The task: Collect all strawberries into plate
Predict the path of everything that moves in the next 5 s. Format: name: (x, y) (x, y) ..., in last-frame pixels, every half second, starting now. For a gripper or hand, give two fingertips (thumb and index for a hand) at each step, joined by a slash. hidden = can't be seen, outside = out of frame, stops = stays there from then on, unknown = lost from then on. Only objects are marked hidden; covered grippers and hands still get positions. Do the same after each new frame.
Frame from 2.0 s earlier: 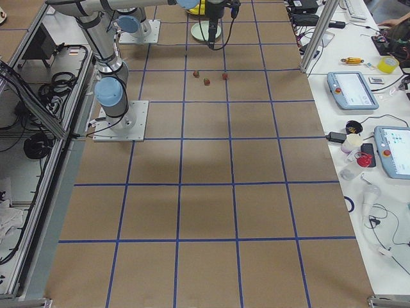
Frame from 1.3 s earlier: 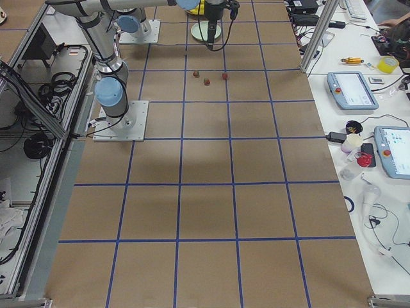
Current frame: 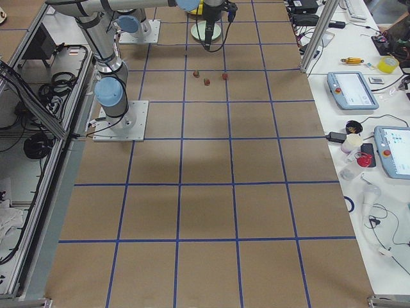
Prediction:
red strawberry: (206, 81) (206, 81) (206, 81) (206, 81) (206, 81) (206, 81) (206, 81) (206, 81) (209, 74) (208, 56) (208, 58)
right gripper: (208, 51)/(208, 47) (206, 60)/(207, 57) (205, 69)/(205, 66) (204, 79)/(204, 75) (203, 83)/(205, 79) (203, 84)/(205, 80) (203, 85)/(206, 81) (204, 84)/(206, 81) (207, 76)/(208, 73) (206, 57)/(208, 54) (205, 60)/(207, 56)
human hand: outside outside outside outside outside outside outside outside outside (403, 28)/(404, 23) (395, 30)/(394, 26)

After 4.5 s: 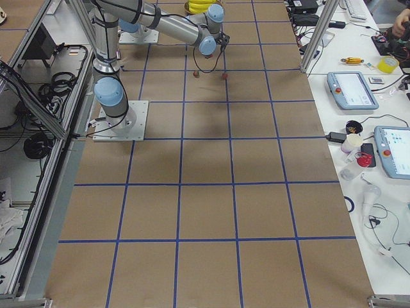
red strawberry with green top: (196, 74) (196, 74) (196, 74) (196, 74) (196, 74) (196, 74) (196, 74) hidden hidden (201, 62) (201, 62)
right gripper: (206, 57)/(208, 54) (206, 59)/(207, 56) (205, 62)/(207, 58) (202, 65)/(205, 61) (198, 69)/(201, 66) (194, 74)/(197, 70) (193, 73)/(197, 70) (197, 65)/(200, 62) (200, 58)/(203, 56) (200, 62)/(203, 59) (205, 65)/(209, 62)
human hand: (404, 28)/(405, 22) (395, 30)/(394, 26) (387, 31)/(384, 29) (383, 32)/(379, 30) stops

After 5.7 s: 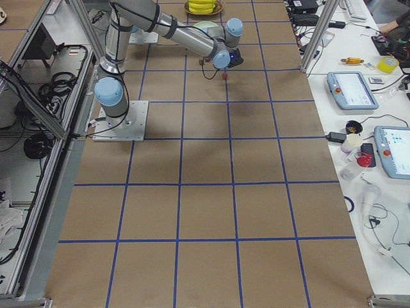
red strawberry: (225, 76) (225, 76) (225, 76) (224, 75) (219, 70) (215, 66) (211, 62) stops
right gripper: (222, 70)/(225, 67) (223, 76)/(227, 74) (223, 77)/(226, 75) (223, 77)/(225, 74) (218, 72)/(221, 69) (213, 67)/(216, 64) (209, 63)/(212, 60) (208, 61)/(211, 58) (208, 62)/(210, 59) (209, 67)/(210, 63) (210, 63)/(211, 59)

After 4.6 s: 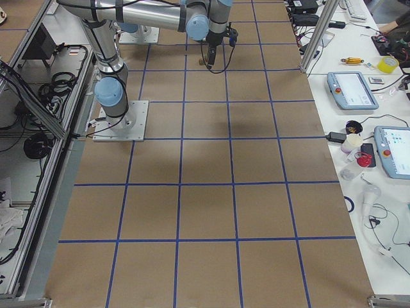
red strawberry: (211, 62) (211, 62) (211, 62) (211, 61) (213, 59) (215, 57) (218, 51) hidden hidden hidden hidden
right gripper: (209, 68)/(210, 64) (210, 62)/(211, 58) stops
left gripper: outside (216, 53)/(220, 53) (213, 56)/(217, 56) (209, 61)/(214, 61) (211, 59)/(215, 59) (213, 57)/(217, 57) (214, 47)/(219, 47) (211, 37)/(216, 37) (209, 38)/(214, 38) (207, 42)/(213, 42) (206, 48)/(211, 48)

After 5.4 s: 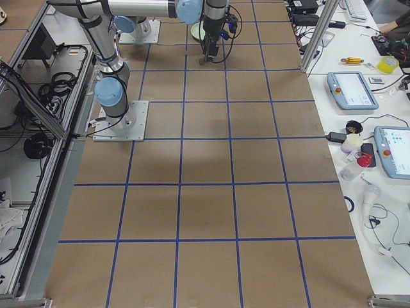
left gripper: (204, 59)/(209, 60) (207, 53)/(212, 53) (209, 47)/(214, 47) (211, 41)/(215, 41) (206, 37)/(211, 37) (204, 36)/(209, 36) (204, 41)/(209, 41) (202, 47)/(208, 49) (200, 54)/(206, 56) (200, 59)/(205, 60) (201, 60)/(205, 60)

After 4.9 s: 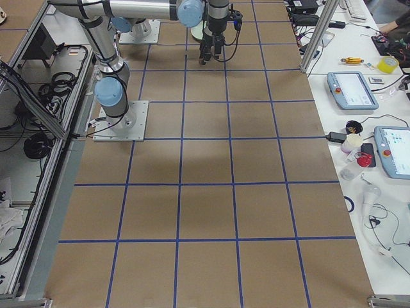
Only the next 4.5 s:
red strawberry with green top: (201, 62) hidden hidden (207, 35) stops
left gripper: (200, 62)/(204, 63) (203, 52)/(208, 52) (207, 41)/(211, 41) (205, 35)/(210, 35) (206, 33)/(211, 33) (207, 30)/(212, 30) stops

